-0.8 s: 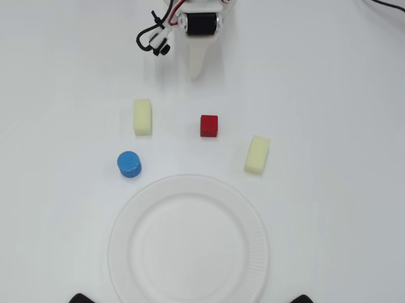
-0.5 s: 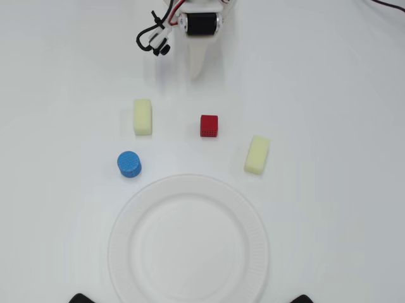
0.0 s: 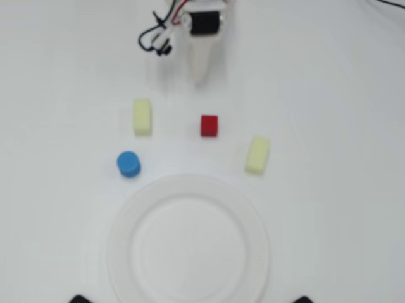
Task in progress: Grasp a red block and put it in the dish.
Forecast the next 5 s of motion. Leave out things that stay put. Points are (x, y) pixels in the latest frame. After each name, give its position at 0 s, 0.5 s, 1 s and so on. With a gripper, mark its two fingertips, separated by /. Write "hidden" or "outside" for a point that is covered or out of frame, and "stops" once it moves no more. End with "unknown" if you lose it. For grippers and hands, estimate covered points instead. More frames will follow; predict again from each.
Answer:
red block: (209, 126) (209, 126) (209, 126) (209, 126) (209, 124) (208, 119) (208, 115) (199, 110) (192, 172) (189, 211) (198, 235)
white robot gripper: (199, 83)/(199, 79) (196, 80)/(196, 77) (199, 86)/(199, 81) (214, 114)/(212, 97) (223, 138)/(219, 109) (214, 133)/(213, 112) (206, 128)/(206, 114) (198, 119)/(199, 113) (190, 185)/(192, 171) (188, 225)/(189, 207) (193, 219)/(192, 199)

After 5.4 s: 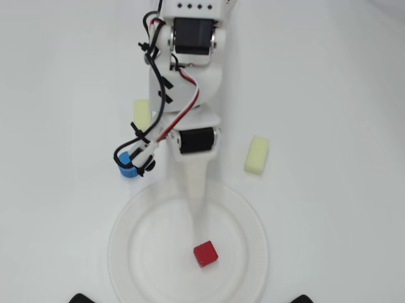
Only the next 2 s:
white robot gripper: (197, 215)/(196, 193) (195, 173)/(195, 156) (194, 130)/(194, 120) (192, 93)/(193, 89) (190, 80)/(191, 76)

